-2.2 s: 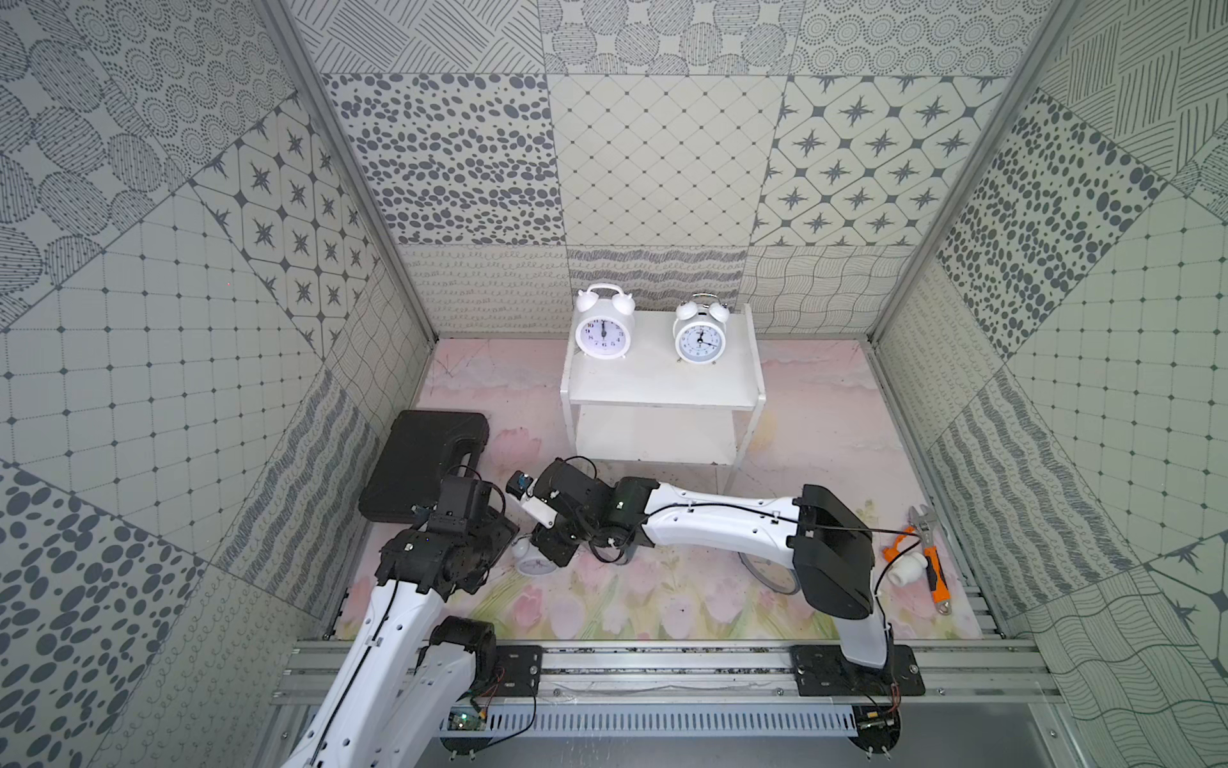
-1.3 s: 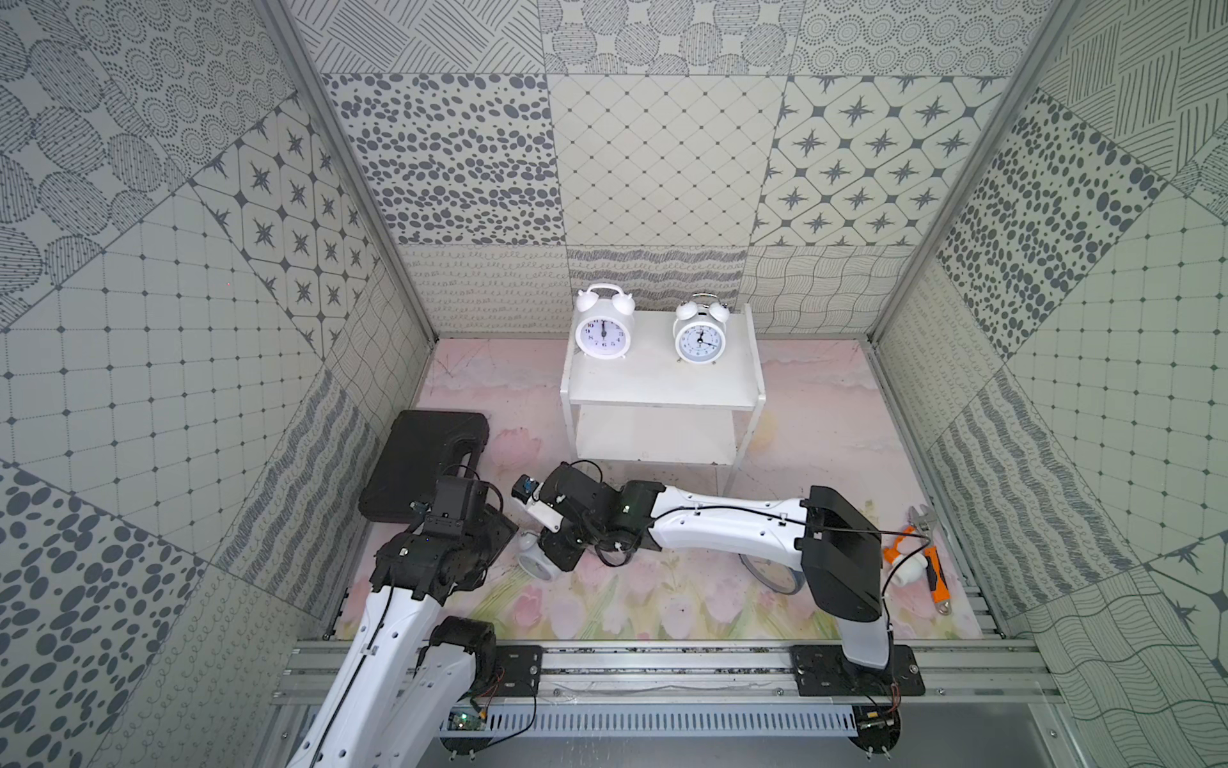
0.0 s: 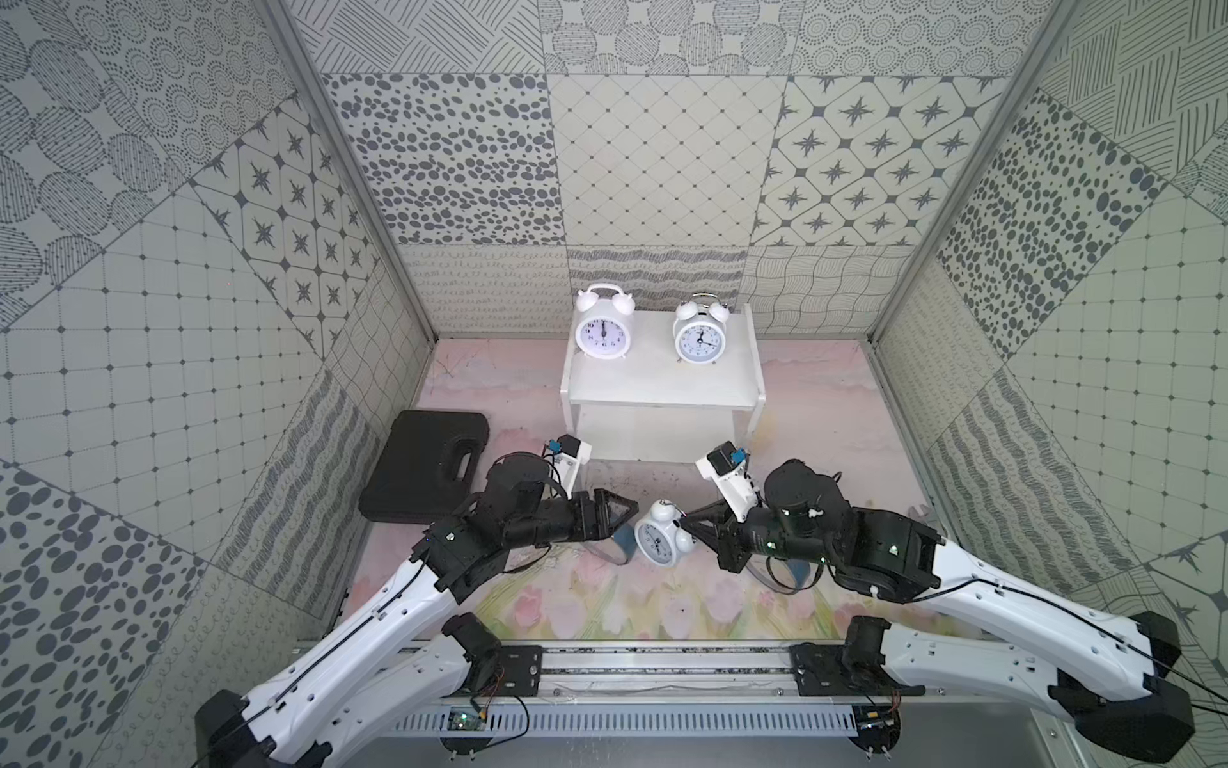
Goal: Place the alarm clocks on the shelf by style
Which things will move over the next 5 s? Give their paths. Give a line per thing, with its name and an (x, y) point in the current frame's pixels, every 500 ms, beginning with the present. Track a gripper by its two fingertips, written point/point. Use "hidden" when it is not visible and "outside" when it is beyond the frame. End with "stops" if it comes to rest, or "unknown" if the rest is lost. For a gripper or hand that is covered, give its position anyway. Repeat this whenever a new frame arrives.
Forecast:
white twin-bell alarm clock: (662, 536) (672, 543) (668, 543) (667, 536) (666, 529) (665, 523) (661, 512) (655, 497) stops
robot's left gripper: (612, 511)/(637, 508) (637, 515)/(661, 519) (654, 521)/(670, 530) (666, 526)/(668, 534) (663, 525)/(665, 534) (659, 519)/(660, 524) (657, 508)/(660, 510) (650, 494)/(653, 494) (647, 485)/(649, 486) stops
robot's right gripper: (682, 523)/(683, 521) (693, 530)/(695, 528) (692, 525)/(693, 524) (693, 516)/(693, 515) (691, 499)/(691, 498) (690, 490)/(690, 489) (688, 498)/(689, 483) (698, 490)/(704, 478) (676, 508)/(684, 497) (669, 502)/(674, 495) (669, 506)/(673, 499)

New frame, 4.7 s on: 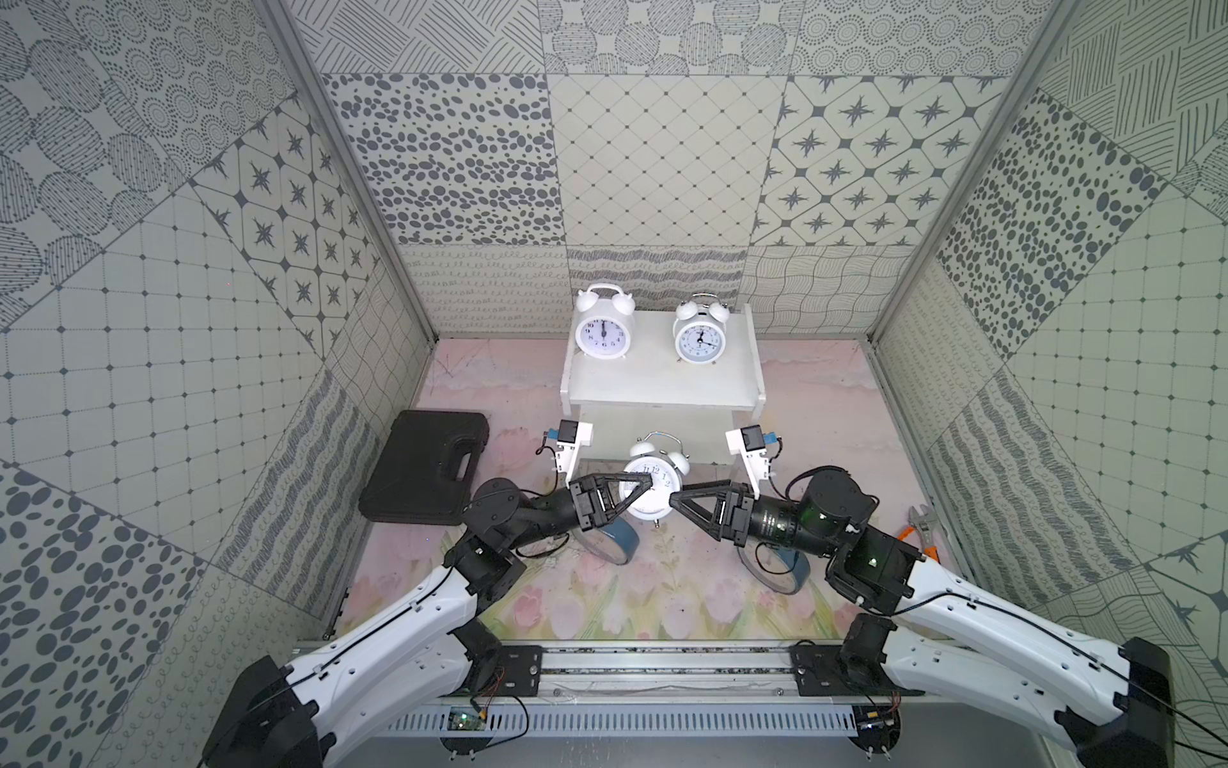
white twin-bell alarm clock: (652, 482) (654, 492) (657, 494) (660, 498) (662, 508) (664, 511) (664, 512) (664, 513) (664, 513) (657, 480) (634, 398)
robot's left gripper: (650, 482)/(651, 483) (647, 478)/(646, 482) (641, 489)/(642, 495) (643, 495)/(643, 498) (643, 505)/(644, 509) (643, 506)/(645, 511) (644, 508)/(646, 512) (644, 508)/(646, 512) (644, 507)/(646, 512) (618, 489)/(628, 501) (548, 495)/(578, 488)
robot's right gripper: (670, 500)/(674, 494) (674, 507)/(678, 499) (686, 508)/(688, 499) (684, 505)/(686, 497) (696, 497)/(695, 480) (692, 516)/(691, 500) (685, 517)/(687, 506) (685, 519)/(686, 507) (682, 518)/(683, 509) (689, 499)/(693, 486) (665, 401)/(673, 379)

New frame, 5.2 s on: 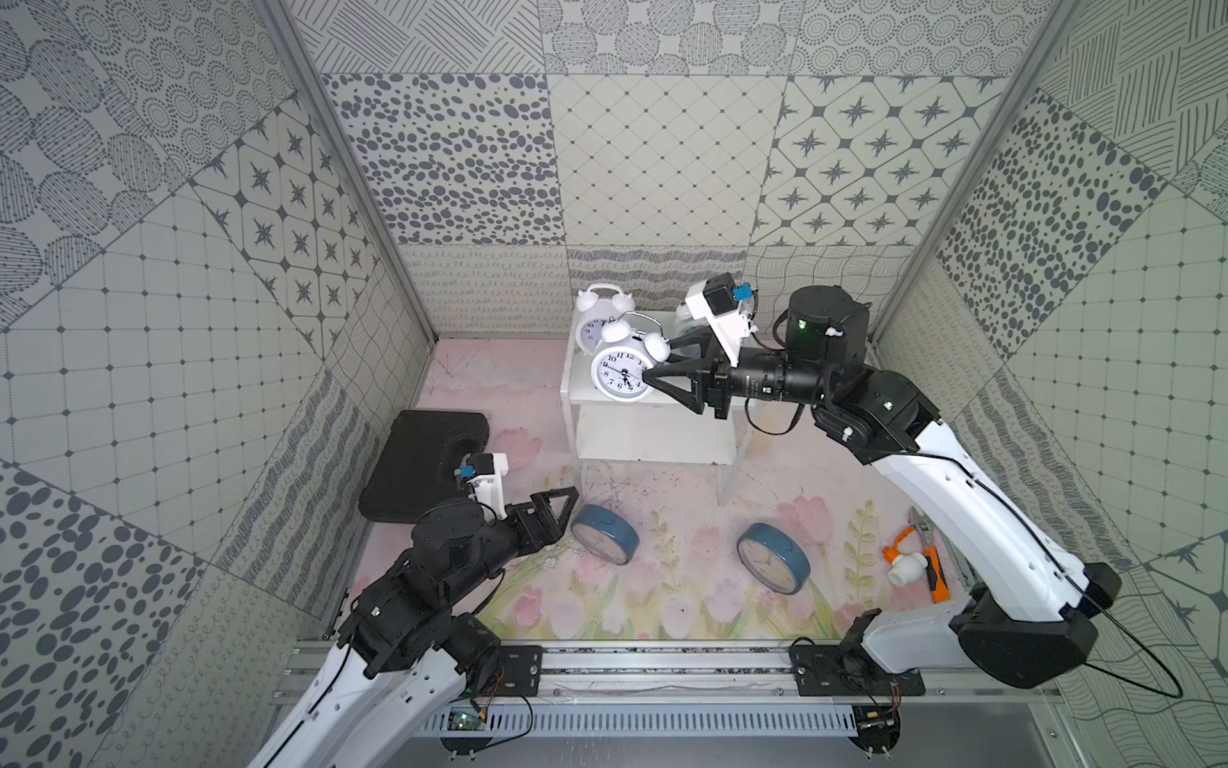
white twin-bell alarm clock: (626, 365) (593, 357) (601, 361) stops
robot's left gripper: (543, 503)/(575, 492) (545, 514)/(578, 501) (549, 516)/(581, 502) (553, 515)/(584, 502) (554, 513)/(584, 500) (555, 514)/(586, 500) (555, 514)/(586, 500) (555, 512)/(587, 498) (553, 514)/(586, 499) (549, 527)/(583, 509) (545, 545)/(578, 523)
robot's right gripper: (643, 377)/(652, 354) (607, 366)/(617, 341) (615, 375)/(626, 350) (612, 373)/(624, 349) (613, 371)/(627, 344) (614, 374)/(632, 342) (621, 370)/(640, 338) (653, 369)/(677, 335) (687, 494)/(709, 460) (656, 559)/(681, 538) (636, 563)/(665, 541)

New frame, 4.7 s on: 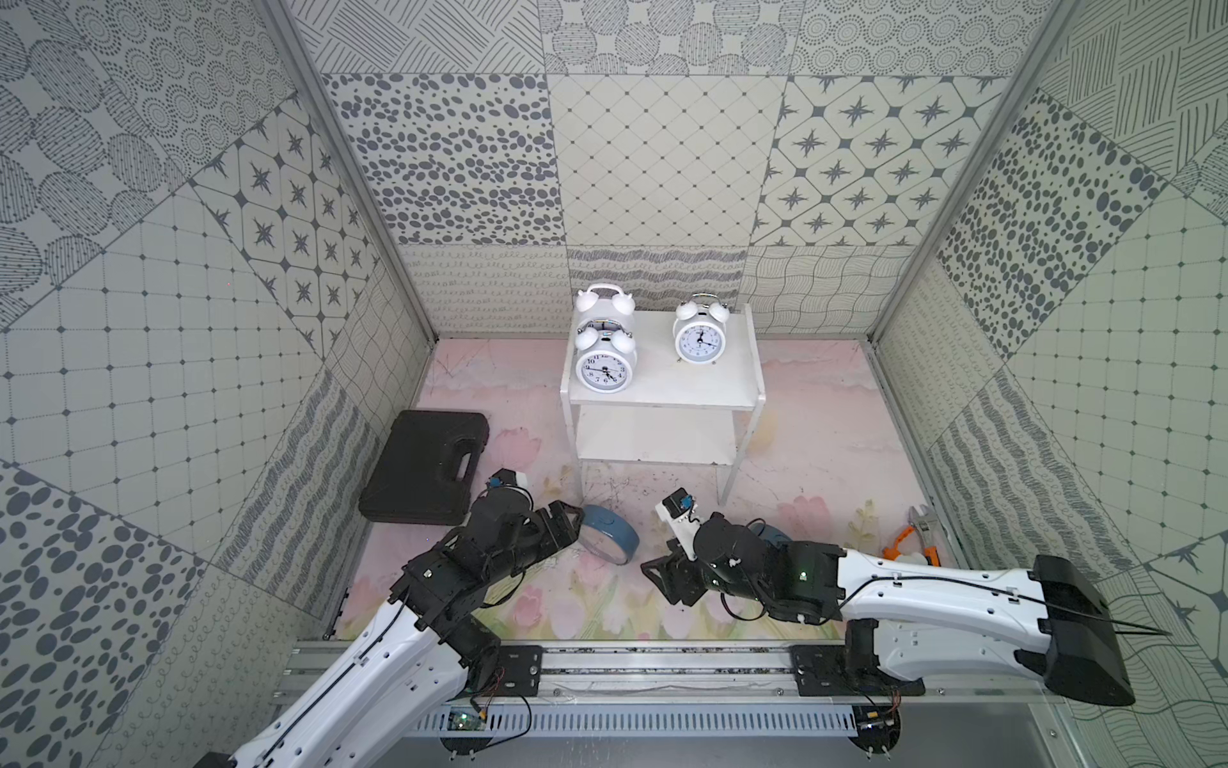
blue round alarm clock: (604, 534) (604, 534) (604, 534) (604, 534) (604, 534) (604, 534) (604, 533) (612, 533) (626, 535) (640, 554) (648, 555)
robot's left gripper: (549, 533)/(582, 513) (542, 547)/(575, 524) (538, 550)/(573, 526) (539, 548)/(573, 524) (540, 548)/(574, 524) (541, 552)/(574, 528) (541, 552)/(575, 529) (541, 552)/(575, 529) (542, 550)/(576, 527) (592, 524)/(616, 510) (632, 508)/(637, 506)
robot's right gripper: (643, 566)/(669, 544) (632, 561)/(666, 536) (649, 537)/(686, 517) (614, 550)/(644, 526) (612, 554)/(640, 529) (609, 551)/(632, 529) (610, 546)/(631, 527) (610, 545)/(628, 529) (637, 545)/(653, 530) (673, 548)/(682, 536) (678, 549)/(680, 541)

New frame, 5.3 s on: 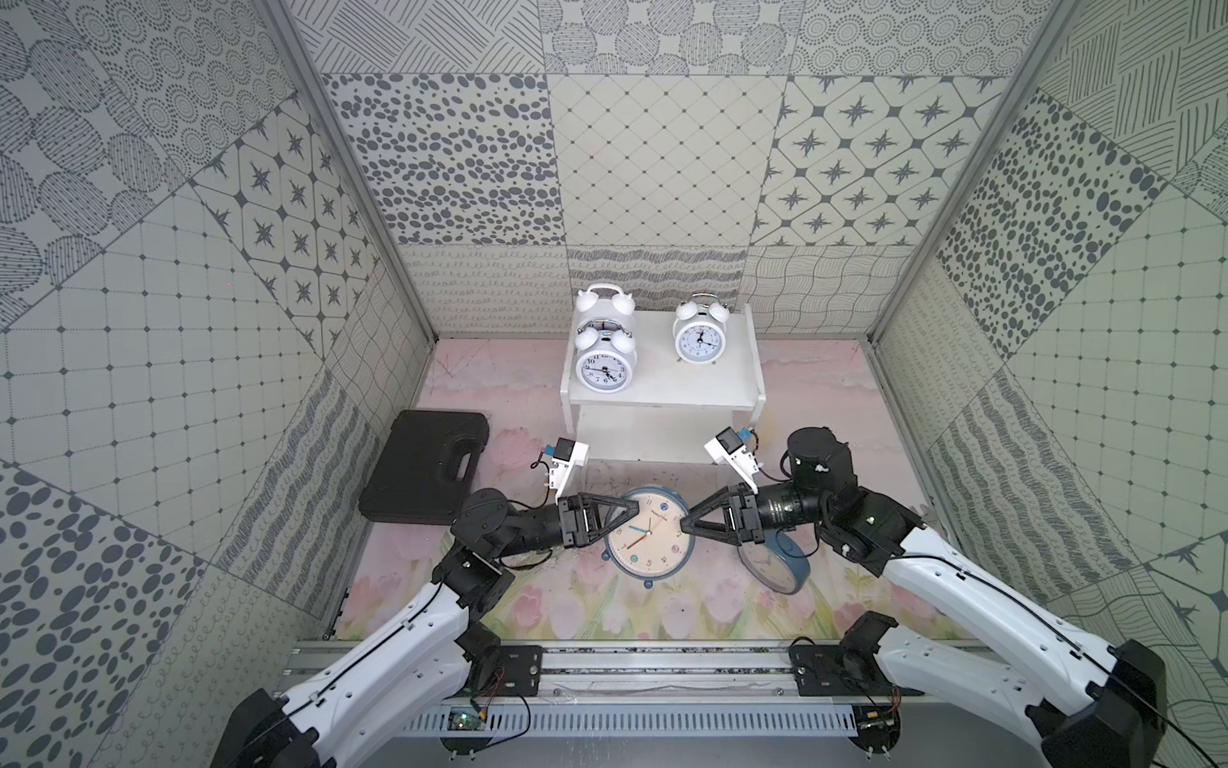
blue round alarm clock: (650, 536) (650, 532) (650, 521) (650, 503) (652, 495) (656, 492) (658, 486) (645, 472) (628, 449) (614, 438) (611, 433)
robot's left gripper: (638, 509)/(637, 509) (638, 507)/(636, 508) (634, 498)/(633, 498) (635, 484)/(632, 483) (635, 480)/(633, 478) (638, 478)/(634, 476) (586, 467)/(601, 456) (531, 514)/(561, 492) (522, 532)/(554, 510) stops
robot's right gripper: (683, 527)/(684, 520) (685, 519)/(686, 513) (694, 511)/(700, 500) (684, 520)/(690, 510) (680, 513)/(684, 506) (680, 515)/(683, 509) (687, 505)/(698, 495) (659, 498)/(675, 484) (641, 476)/(659, 462) (621, 459)/(641, 446) (616, 457)/(636, 444)

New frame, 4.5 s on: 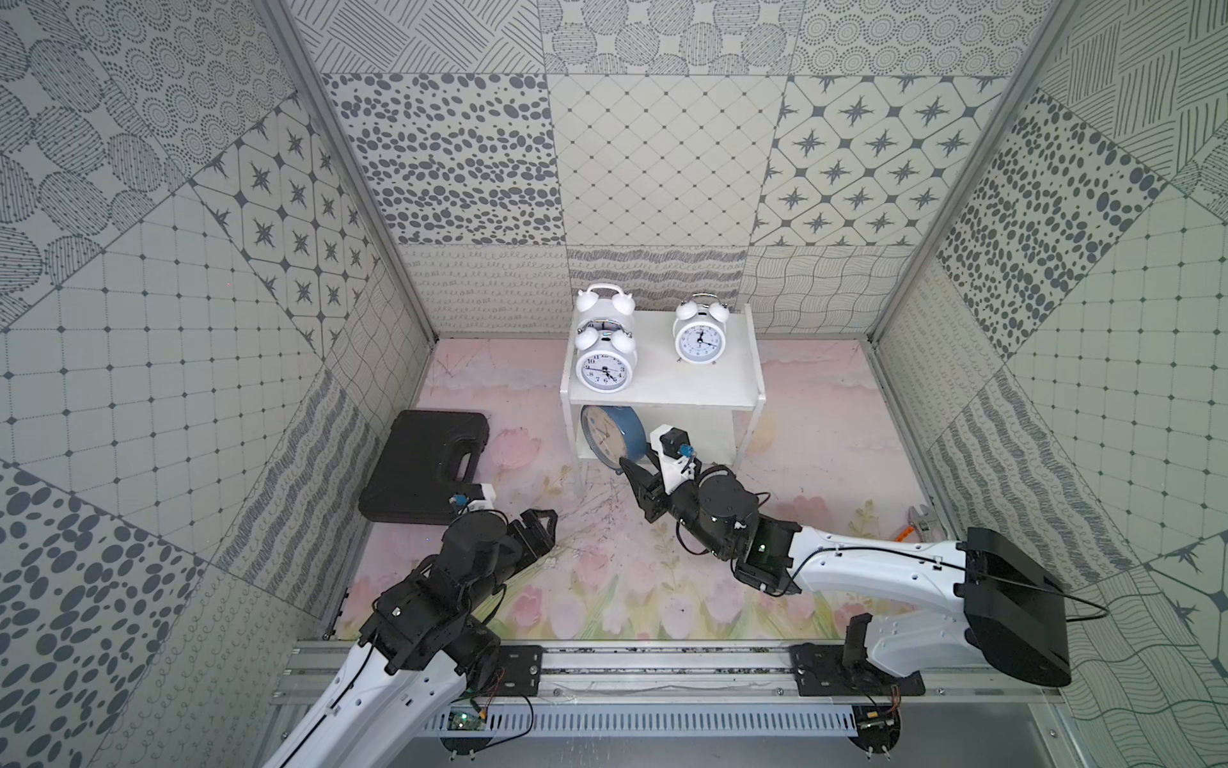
robot's left gripper: (522, 536)/(554, 514) (523, 538)/(555, 517) (525, 540)/(556, 519) (526, 541)/(557, 520) (527, 538)/(558, 517) (528, 537)/(558, 516) (527, 537)/(559, 516) (528, 539)/(559, 519) (527, 539)/(558, 518) (528, 540)/(559, 519) (549, 534)/(576, 516)
robot's right gripper: (621, 459)/(641, 446) (616, 457)/(636, 444) (613, 450)/(633, 437) (612, 449)/(635, 436) (610, 446)/(638, 429) (621, 438)/(652, 423) (623, 435)/(654, 421) (632, 436)/(663, 424) (640, 432)/(670, 423) (709, 447)/(749, 439) (765, 524)/(820, 520)

